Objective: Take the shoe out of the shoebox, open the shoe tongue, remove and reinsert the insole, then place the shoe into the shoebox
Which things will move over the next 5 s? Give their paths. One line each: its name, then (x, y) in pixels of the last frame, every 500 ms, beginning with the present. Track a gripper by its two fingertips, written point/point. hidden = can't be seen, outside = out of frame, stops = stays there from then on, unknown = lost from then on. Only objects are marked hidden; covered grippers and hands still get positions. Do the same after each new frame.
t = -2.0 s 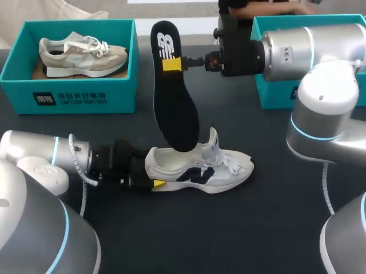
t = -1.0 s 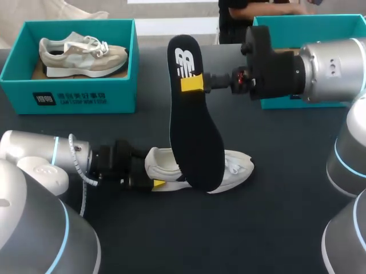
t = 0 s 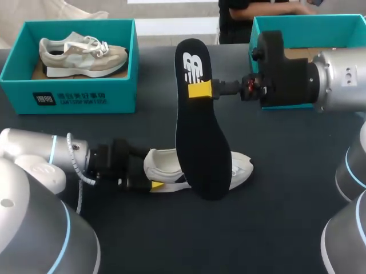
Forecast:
white sneaker with black logo: (197, 169) (197, 169) (197, 169) (197, 169) (197, 169) (197, 169) (197, 169) (197, 169) (197, 169) (195, 165) (190, 158)
robot's left gripper: (161, 163)/(163, 186) (155, 160)/(154, 185) (152, 153)/(150, 177) (151, 149)/(151, 174) (155, 146)/(155, 172) (156, 148)/(156, 172) (165, 137)/(167, 161) (179, 138)/(183, 161) (188, 151)/(190, 164) (188, 160)/(188, 161) (187, 147)/(186, 148)

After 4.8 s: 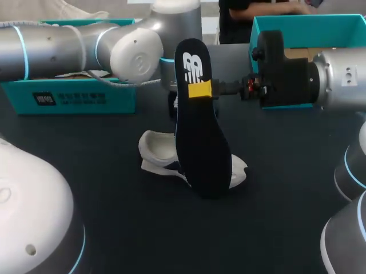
black and blue insole: (201, 124) (201, 124) (201, 124) (201, 124) (201, 124) (201, 124) (205, 117) (232, 105) (259, 106) (263, 109) (257, 105)
white sneaker with black logo: (192, 160) (186, 155) (188, 155) (196, 160) (202, 169) (200, 174) stops
robot's left gripper: (187, 152)/(187, 153) (187, 145)/(186, 145) (187, 143)/(186, 143) (203, 150)/(202, 150) (207, 161)/(205, 161) (216, 165)/(207, 164) (232, 125)/(203, 130) (220, 94)/(188, 103) (198, 81)/(165, 96) (185, 74)/(156, 95) (186, 79)/(161, 102)
robot's right gripper: (188, 95)/(188, 95) (188, 95)/(188, 95) (188, 95)/(188, 95) (188, 95)/(188, 95) (188, 95)/(188, 95) (188, 95)/(188, 95) (188, 95)/(188, 95) (221, 74)/(221, 75) (261, 79)/(261, 80) stops

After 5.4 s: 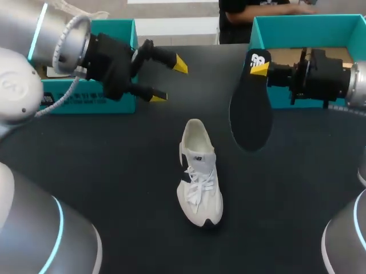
black and blue insole: (253, 103) (237, 103) (228, 106) (220, 106) (213, 106) (205, 106) (192, 104) (182, 104) (182, 105) (182, 105) (181, 100)
robot's left gripper: (186, 74)/(168, 99) (191, 83)/(184, 109) (190, 89)/(190, 114) (199, 95)/(198, 117) (208, 102)/(207, 109) (208, 106)/(208, 108) (192, 103)/(192, 105) (183, 102)/(183, 103) (183, 106)/(183, 108) (182, 108)/(181, 111) (179, 100)/(179, 103)
robot's right gripper: (250, 75)/(250, 76) (233, 76)/(233, 77) (223, 79)/(223, 80) (210, 85)/(210, 86) (201, 83)/(201, 84) (199, 82)/(199, 88) (220, 82)/(222, 102) (245, 83)/(245, 105) stops

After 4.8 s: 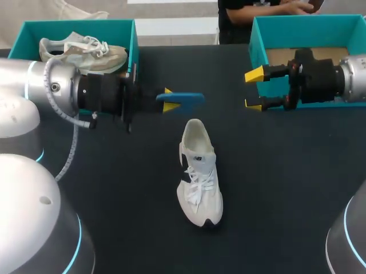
black and blue insole: (181, 101) (180, 98) (180, 94) (180, 94) (187, 105) (194, 117) (197, 115) (194, 114) stops
robot's left gripper: (181, 103)/(180, 105) (179, 98)/(179, 100) (178, 96)/(178, 97) (180, 93)/(180, 93) (192, 109)/(192, 108) (193, 107)/(193, 106) (196, 105)/(196, 103) (194, 103)/(194, 101) stops
robot's right gripper: (245, 83)/(245, 105) (245, 83)/(245, 105) (245, 83)/(245, 105) (245, 83)/(245, 105) (245, 83)/(245, 105) (227, 84)/(240, 103) (203, 79)/(230, 94) (196, 81)/(229, 91) (178, 84)/(217, 89) (184, 85)/(223, 79) (179, 87)/(218, 81)

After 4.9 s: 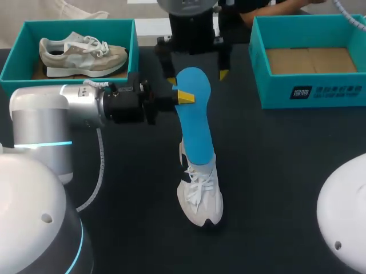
black and blue insole: (194, 114) (194, 114) (194, 114) (194, 114) (194, 114) (194, 114) (194, 114) (194, 114) (194, 114) (194, 96) (193, 76)
robot's left gripper: (194, 103)/(194, 101) (194, 103)/(194, 101) (194, 103)/(194, 101) (194, 103)/(194, 101) (194, 103)/(194, 101) (194, 103)/(194, 101) (194, 103)/(194, 101) (194, 103)/(194, 101) (194, 103)/(194, 101) (193, 85)/(193, 84) (190, 73)/(190, 72)
robot's right gripper: (177, 86)/(216, 80) (180, 87)/(219, 82) (177, 86)/(217, 81) (190, 81)/(229, 84) (211, 79)/(245, 89) (216, 81)/(244, 94) (224, 86)/(242, 101) (231, 84)/(235, 104) stops

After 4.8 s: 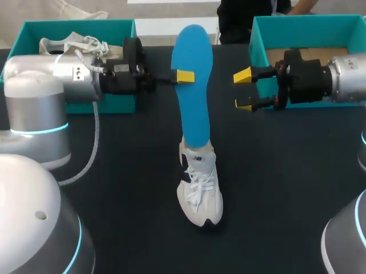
black and blue insole: (193, 83) (192, 65) (190, 52) (186, 64) (184, 78) (184, 83) (185, 86) (192, 86) (201, 86) (210, 86) (212, 90)
robot's left gripper: (194, 80)/(194, 79) (190, 60)/(190, 60) (191, 64)/(191, 65) (189, 74)/(189, 76) (186, 83)/(186, 86) (186, 84)/(186, 86) (186, 84)/(186, 87) (189, 90)/(189, 92) (200, 90)/(200, 91) (211, 90)/(211, 91) (213, 89)/(212, 90)
robot's right gripper: (233, 84)/(235, 105) (234, 84)/(235, 105) (234, 84)/(235, 105) (233, 84)/(235, 105) (233, 83)/(235, 105) (233, 83)/(235, 105) (233, 84)/(235, 105) (231, 85)/(233, 107) (215, 92)/(216, 108) (207, 99)/(207, 102) (207, 101)/(207, 102)

